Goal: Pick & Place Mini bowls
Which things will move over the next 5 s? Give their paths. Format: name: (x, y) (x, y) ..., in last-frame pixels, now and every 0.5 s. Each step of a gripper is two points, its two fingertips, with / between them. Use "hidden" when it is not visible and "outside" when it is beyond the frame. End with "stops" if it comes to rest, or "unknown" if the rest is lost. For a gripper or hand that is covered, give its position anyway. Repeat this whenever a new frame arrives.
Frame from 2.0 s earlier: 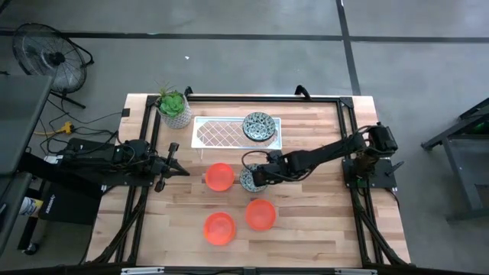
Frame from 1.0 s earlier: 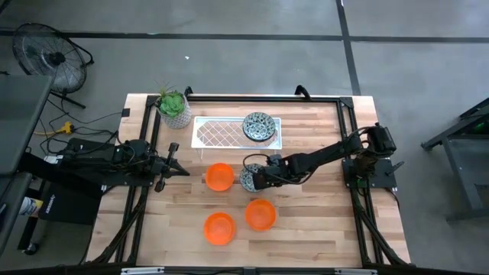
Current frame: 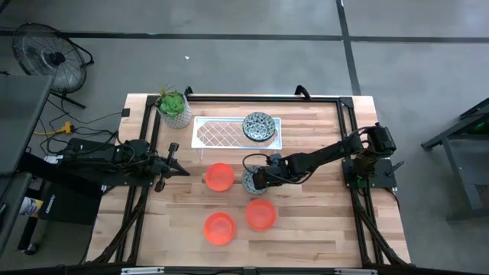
blue patterned bowl: (255, 180) (255, 182) (254, 183) (254, 183) (253, 184) (252, 185) (251, 186) (251, 186) (259, 185) (270, 185) (280, 184)
right gripper: (257, 171)/(258, 169) (256, 172)/(258, 170) (256, 173)/(257, 171) (255, 173)/(257, 171) (255, 174)/(256, 172) (254, 175)/(255, 173) (254, 176)/(256, 173) (254, 176)/(256, 173) (263, 175)/(265, 173) (274, 174)/(276, 171) (285, 173)/(287, 170)

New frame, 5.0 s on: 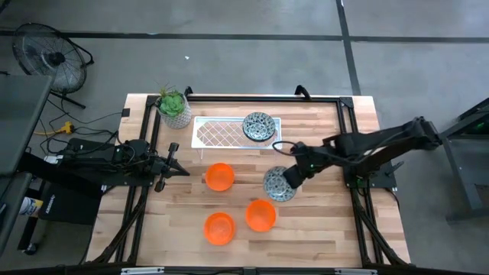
blue patterned bowl: (280, 184) (291, 168) (293, 144) (267, 124) (259, 118) (260, 117) (260, 120) (260, 121) stops
right gripper: (285, 173)/(287, 170) (298, 156)/(300, 154) (300, 132)/(300, 130) (272, 112)/(273, 109) (262, 106)/(263, 104) (262, 105)/(263, 103) (262, 108)/(262, 106) (261, 109)/(262, 107) stops

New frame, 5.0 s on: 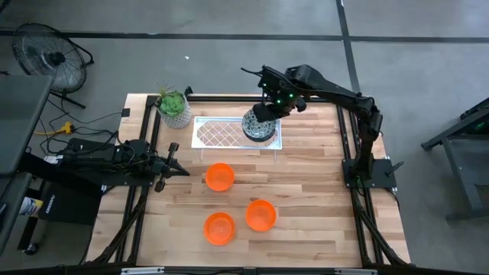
right gripper: (260, 112)/(261, 109) (258, 113)/(259, 110) (258, 114)/(260, 107) (259, 113)/(261, 106) (262, 111)/(264, 104) (265, 111)/(268, 104) (271, 116)/(273, 111) (272, 121)/(274, 118) (267, 123)/(267, 121) stops

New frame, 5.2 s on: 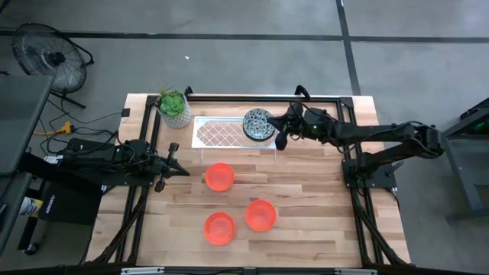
right gripper: (267, 121)/(267, 118) (255, 119)/(255, 117) (250, 118)/(250, 115) (245, 117)/(245, 114) (251, 147)/(251, 143) (265, 191)/(266, 186) (275, 214)/(272, 208) (274, 220)/(269, 214) (272, 223)/(265, 216) stops

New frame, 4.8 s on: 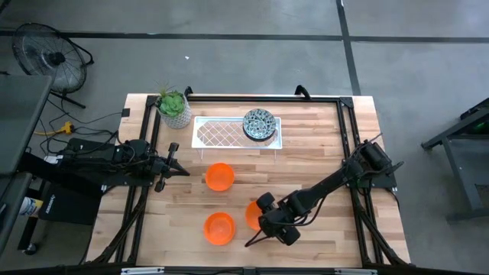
orange plastic bowl: (261, 215) (260, 215) (260, 215) (260, 213) (261, 209) (258, 207) (250, 206) (243, 203) (239, 201) (237, 198) (234, 195)
left gripper: (189, 173)/(189, 175) (190, 171)/(190, 173) (191, 169)/(190, 171) (192, 168)/(191, 169) (192, 168)/(192, 169) (192, 167)/(192, 169) (191, 168)/(190, 171) (191, 169)/(186, 177) (198, 174)/(192, 183) (211, 182)/(203, 189) (224, 189)/(214, 194)
right gripper: (271, 225)/(264, 218) (270, 224)/(265, 219) (269, 223)/(266, 220) (269, 221)/(267, 219) (269, 218)/(267, 216) (266, 216)/(264, 214) (259, 215)/(257, 213) (253, 212)/(251, 210) (249, 209)/(247, 207) (248, 206)/(245, 203) (246, 202)/(243, 200)

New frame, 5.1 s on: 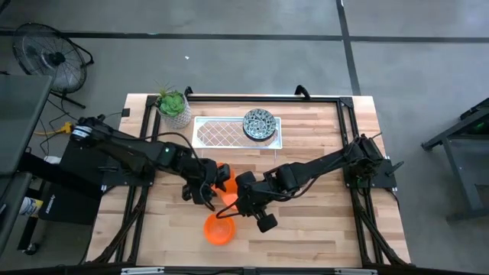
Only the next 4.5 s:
orange plastic bowl: (234, 195) (232, 194) (231, 192) (229, 182) (224, 160) (210, 135) (208, 125) (214, 126) (217, 126) (218, 126)
left gripper: (226, 191)/(216, 196) (225, 191)/(218, 196) (221, 190)/(218, 194) (219, 182)/(217, 185) (214, 162)/(213, 164) (201, 140)/(200, 142) (201, 131)/(200, 133) (207, 132)/(205, 134) (210, 132)/(208, 134) (211, 131)/(208, 135)
right gripper: (245, 202)/(243, 199) (244, 201)/(241, 198) (244, 200)/(240, 196) (246, 194)/(240, 187) (261, 183)/(261, 172) (276, 193)/(280, 181) (286, 199)/(293, 187) (290, 203)/(298, 191) stops

